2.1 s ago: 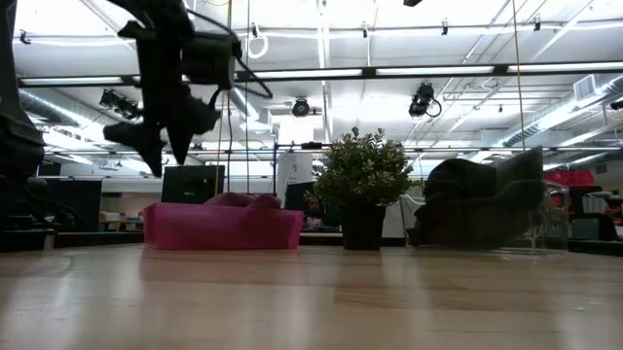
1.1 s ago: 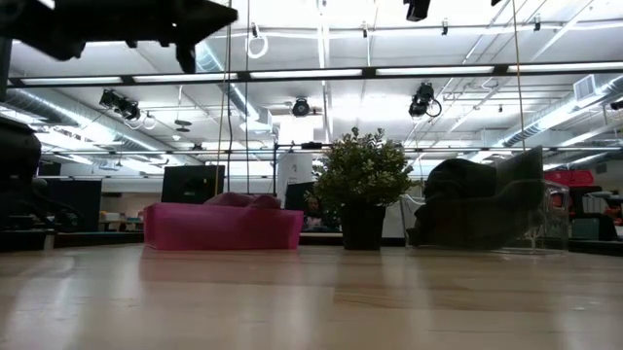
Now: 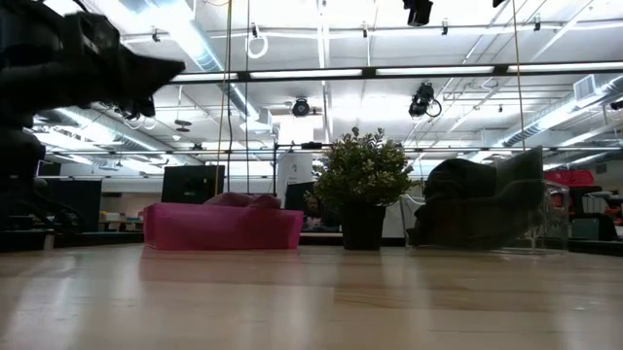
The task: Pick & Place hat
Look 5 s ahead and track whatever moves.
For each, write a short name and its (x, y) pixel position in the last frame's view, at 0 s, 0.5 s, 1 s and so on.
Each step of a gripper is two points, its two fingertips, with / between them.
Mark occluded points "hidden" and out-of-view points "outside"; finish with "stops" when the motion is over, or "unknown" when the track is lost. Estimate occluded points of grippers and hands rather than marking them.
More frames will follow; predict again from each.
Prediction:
left gripper: (185, 64)/(183, 69) (179, 84)/(178, 89) (176, 95)/(174, 100) stops
right gripper: outside outside outside outside outside outside (534, 18)/(534, 24) (532, 49)/(532, 54) (530, 79)/(530, 84) (529, 91)/(530, 96) (529, 91)/(530, 96)

